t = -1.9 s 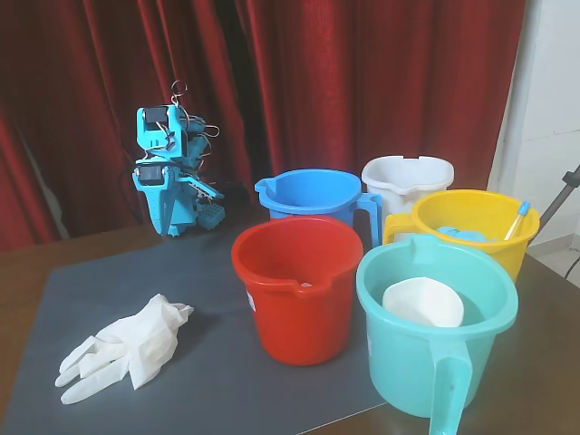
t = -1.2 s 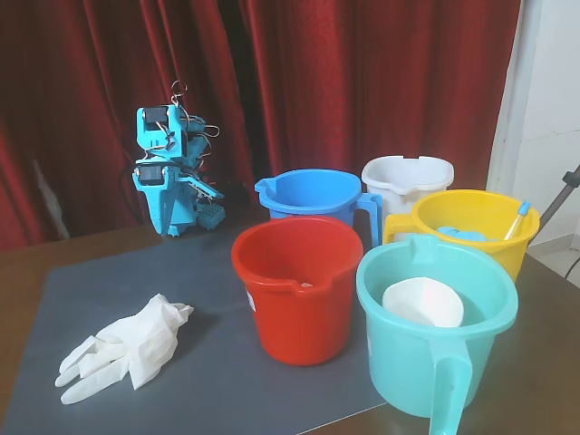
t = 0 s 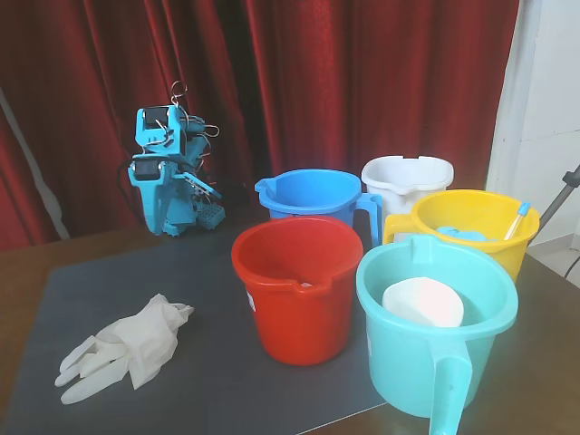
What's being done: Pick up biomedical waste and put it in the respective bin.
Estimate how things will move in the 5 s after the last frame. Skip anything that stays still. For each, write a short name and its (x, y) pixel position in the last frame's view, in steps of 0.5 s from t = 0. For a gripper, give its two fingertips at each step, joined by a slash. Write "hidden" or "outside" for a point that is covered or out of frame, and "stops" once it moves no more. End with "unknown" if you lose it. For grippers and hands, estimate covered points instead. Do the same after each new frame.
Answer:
gripper: (160, 236)/(160, 236) (144, 204)/(144, 204) (135, 228)/(135, 228) (131, 313)/(131, 313) (126, 312)/(86, 338) (105, 297)/(100, 319) (96, 257)/(115, 262) (81, 281)/(91, 300) (91, 291)/(100, 326) (130, 296)/(141, 342) (153, 326)/(171, 372)

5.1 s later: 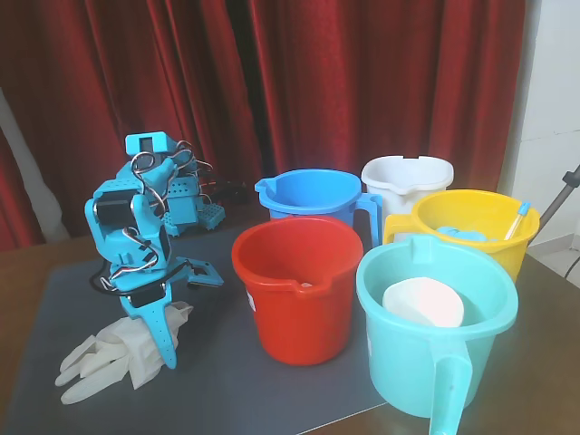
white latex glove: (131, 348) (128, 349) (110, 340) (109, 307) (145, 241) (196, 197) (257, 168) (319, 140) (313, 158) (306, 176) (299, 226)
gripper: (153, 330)/(171, 377) (144, 339)/(152, 368) (136, 335)/(136, 335) (105, 314)/(105, 314) (141, 250)/(141, 250) (230, 169)/(230, 169) (303, 143)/(303, 143) (325, 133)/(325, 133) (303, 167)/(303, 167) (306, 177)/(306, 177) (310, 186)/(284, 184)

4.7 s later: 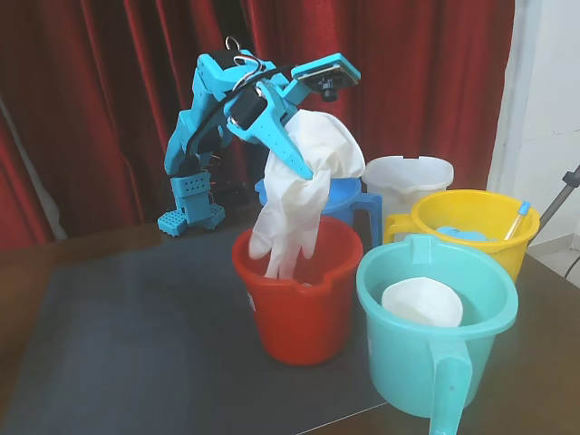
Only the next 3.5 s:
white latex glove: (304, 183) (295, 254) (292, 283) stops
gripper: (309, 178)/(309, 178) (310, 186)/(286, 184) (241, 75)/(235, 68) (181, 42)/(181, 42) (180, 174)/(180, 174) (189, 231)/(189, 231) (179, 231)/(179, 231) (177, 231)/(177, 231)

